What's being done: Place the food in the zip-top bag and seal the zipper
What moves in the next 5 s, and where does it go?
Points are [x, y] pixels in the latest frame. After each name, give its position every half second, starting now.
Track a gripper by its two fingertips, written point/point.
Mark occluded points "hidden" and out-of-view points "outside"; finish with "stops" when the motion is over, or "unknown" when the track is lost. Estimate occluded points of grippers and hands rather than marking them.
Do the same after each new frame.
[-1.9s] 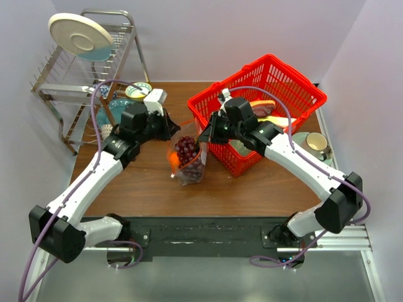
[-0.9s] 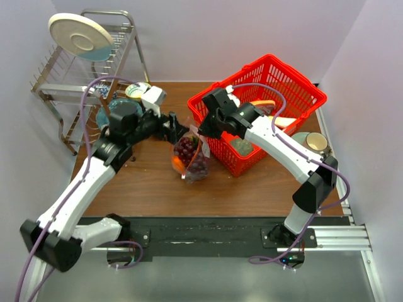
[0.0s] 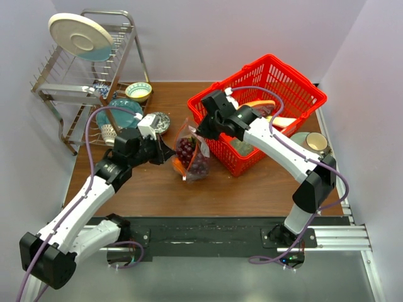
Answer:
clear zip-top bag with orange zipper: [191, 152] [191, 153] [191, 153] [188, 155] [189, 156] [191, 155] [192, 157] [192, 159] [192, 161] [189, 160] [188, 157]
bunch of purple grapes: [191, 157] [191, 158] [191, 158] [189, 161] [188, 161] [188, 159] [188, 161] [188, 164] [188, 167] [185, 164] [184, 164]
small orange toy pineapple: [184, 159] [185, 159] [186, 159] [181, 160] [185, 160] [189, 160] [192, 161] [197, 161] [202, 162] stops
robot's left gripper: [174, 152]/[174, 152] [175, 149]/[175, 149] [176, 149]/[176, 149] [176, 138]/[178, 139] [165, 138]/[181, 149] [161, 162]/[174, 168] [170, 158]/[170, 158] [173, 120]/[173, 120] [188, 134]/[188, 134] [180, 122]/[196, 129] [155, 122]/[175, 134]
robot's right gripper: [198, 132]/[198, 132] [196, 133]/[205, 139] [199, 156]/[200, 157] [198, 148]/[198, 148] [198, 136]/[198, 136] [197, 135]/[197, 135] [195, 138]/[195, 138] [187, 148]/[187, 148] [188, 153]/[188, 153] [184, 149]/[184, 149] [183, 146]/[183, 146]

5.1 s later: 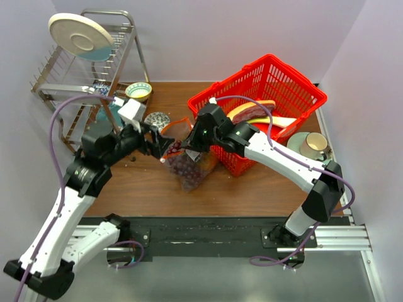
robot's left gripper: [154, 127]/[173, 138] [153, 164]/[168, 169] [158, 166]/[169, 169] [159, 158]/[169, 161] [161, 155]/[168, 157] [162, 155]/[169, 158] [165, 157]/[165, 157] [162, 149]/[162, 149] [158, 149]/[170, 156] [163, 155]/[172, 159] [164, 153]/[173, 157]

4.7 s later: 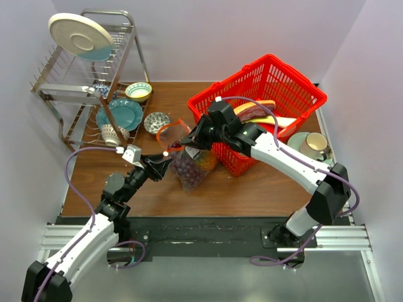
clear zip-top bag with orange zipper: [188, 156] [187, 156] [183, 155] [178, 155] [185, 170] [184, 175] [185, 179] [178, 173] [170, 167] [174, 167] [183, 170]
bunch of purple grapes: [185, 164] [185, 164] [179, 163] [172, 163] [178, 175] [176, 180] [176, 182] [168, 174] [160, 164] [163, 165] [173, 169]
small orange toy pineapple: [202, 157] [202, 157] [193, 159] [182, 165] [185, 177] [184, 181] [186, 184] [179, 180] [172, 177] [177, 179] [188, 184]
robot's left gripper: [163, 154]/[171, 158] [167, 155]/[169, 156] [165, 151]/[165, 151] [168, 142]/[168, 142] [173, 150]/[173, 150] [177, 154]/[177, 154] [178, 156]/[178, 156] [173, 152]/[173, 152] [145, 139]/[145, 139] [130, 137]/[130, 137] [148, 143]/[148, 143]
robot's right gripper: [183, 142]/[183, 142] [182, 142]/[182, 142] [183, 141]/[189, 145] [188, 142]/[199, 137] [185, 148]/[188, 130] [181, 156]/[179, 141] [177, 156]/[176, 151] [176, 152]/[176, 152] [186, 161]/[186, 161] [204, 172]/[204, 171] [210, 175]/[210, 175]

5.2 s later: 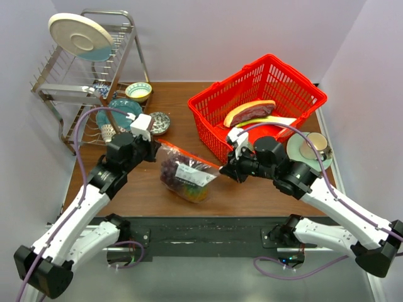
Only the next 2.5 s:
clear zip-top bag with orange zipper: [187, 172] [196, 163] [200, 159] stops
bunch of purple grapes: [177, 171] [183, 165] [188, 157] [190, 153] stops
small orange toy pineapple: [193, 187] [201, 179] [202, 175] stops
red plastic basket: [257, 113] [259, 113] [263, 111] stops
green and white toy leek: [268, 121] [270, 120] [274, 118] stops
round grey-green toy melon: [242, 147] hidden hidden hidden [256, 145] [256, 145]
robot's left gripper: [159, 143]/[159, 143] [171, 131]/[171, 131] [160, 121]/[175, 125] [137, 121]/[160, 127] [125, 141]/[149, 150] [132, 152]/[154, 161]
robot's right gripper: [221, 169]/[221, 169] [235, 156]/[235, 156] [232, 156]/[245, 149] [226, 149]/[247, 139] [240, 162]/[259, 154] [244, 173]/[264, 169]

